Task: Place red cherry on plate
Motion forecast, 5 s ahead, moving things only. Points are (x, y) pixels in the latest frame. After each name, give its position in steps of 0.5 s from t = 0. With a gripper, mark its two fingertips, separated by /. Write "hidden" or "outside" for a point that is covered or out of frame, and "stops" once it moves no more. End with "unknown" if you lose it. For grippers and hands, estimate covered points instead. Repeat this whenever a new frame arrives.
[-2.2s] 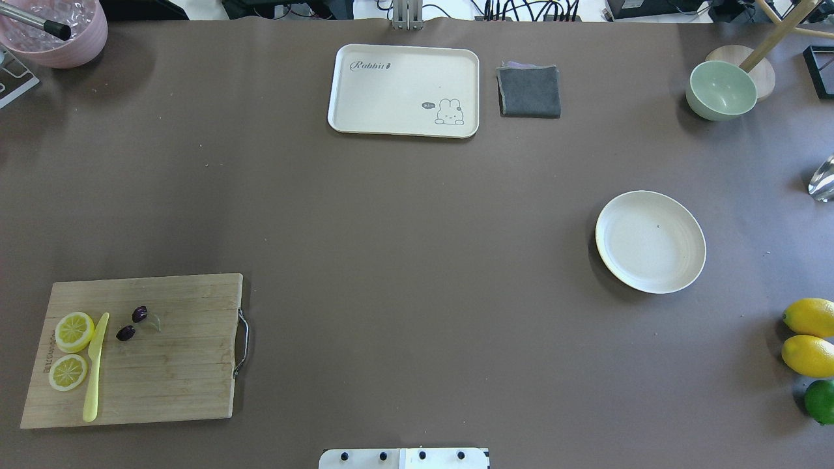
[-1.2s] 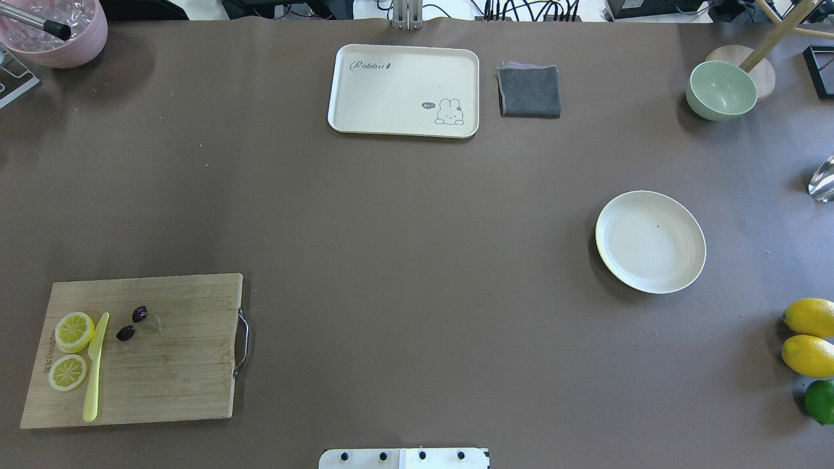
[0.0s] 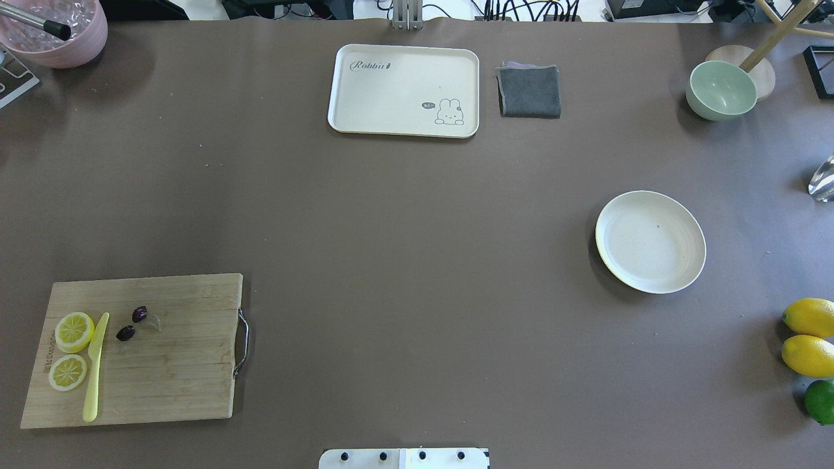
robot's right gripper: outside outside outside outside outside outside outside (746, 136)/(793, 132) (686, 173)/(727, 166) (677, 219)/(715, 209) (682, 234)/(711, 225)

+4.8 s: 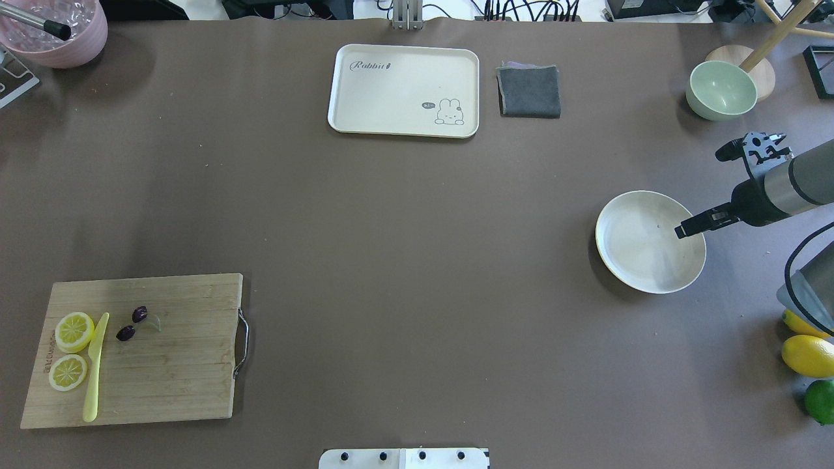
round white plate: (650, 241) (647, 243) (643, 245) (600, 228) (517, 202) (430, 220) (405, 235) (401, 241) stops
robot's left gripper: outside outside outside outside outside outside outside outside outside outside outside/(37, 191)
robot's right gripper: (679, 232)/(716, 221) (689, 231)/(701, 227) (690, 227)/(692, 226) (675, 213)/(677, 213) (563, 192)/(565, 192) (477, 218)/(479, 218) (458, 229)/(460, 229) (449, 234)/(461, 234) (444, 213)/(487, 217) (502, 162)/(546, 169) (568, 138)/(611, 142)

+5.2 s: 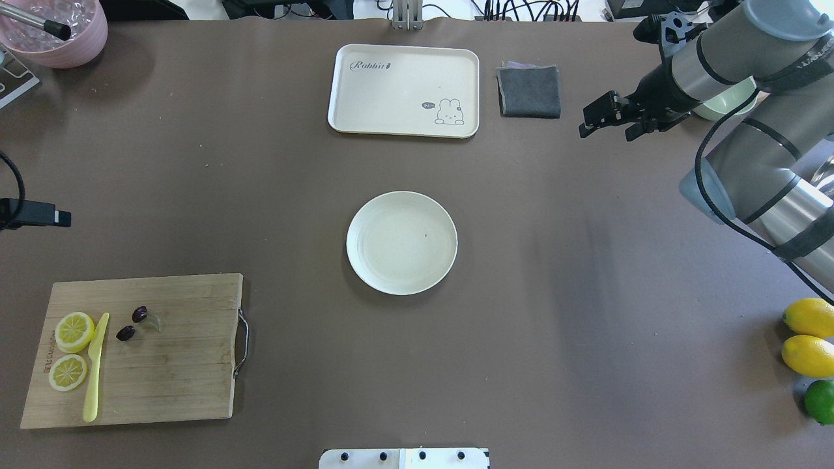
pair of dark red cherries: (136, 323) (136, 323) (136, 323) (136, 323) (135, 323) (131, 325) (132, 301) (204, 253) (320, 220) (383, 225) (395, 230)
robot's left gripper: (20, 222)/(69, 220) (73, 268)/(120, 274) (103, 300)/(148, 311) (119, 306)/(160, 317) (135, 308)/(158, 314) (137, 311)/(142, 312) (132, 290)/(137, 290) (202, 232)/(206, 232) (333, 207)/(337, 206) (382, 210)/(386, 209) (384, 210)/(403, 206)
robot's right gripper: (583, 133)/(626, 136) (592, 129)/(635, 132) (596, 131)/(639, 134) stops

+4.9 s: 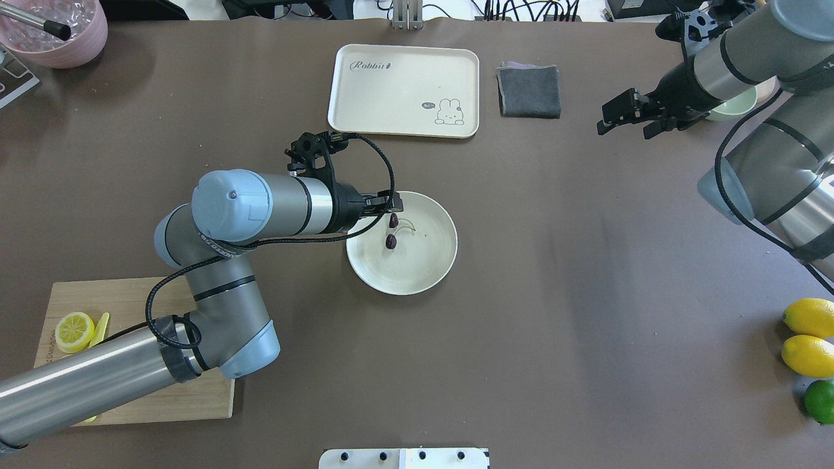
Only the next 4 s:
robot's left gripper: (384, 209)/(401, 206) (365, 210)/(406, 199) (269, 148)/(310, 142) (82, 94)/(124, 108) outside outside outside outside outside
robot's right gripper: (600, 130)/(643, 134) (604, 126)/(648, 130) (648, 122)/(691, 126) (732, 127)/(778, 123) outside outside outside stops

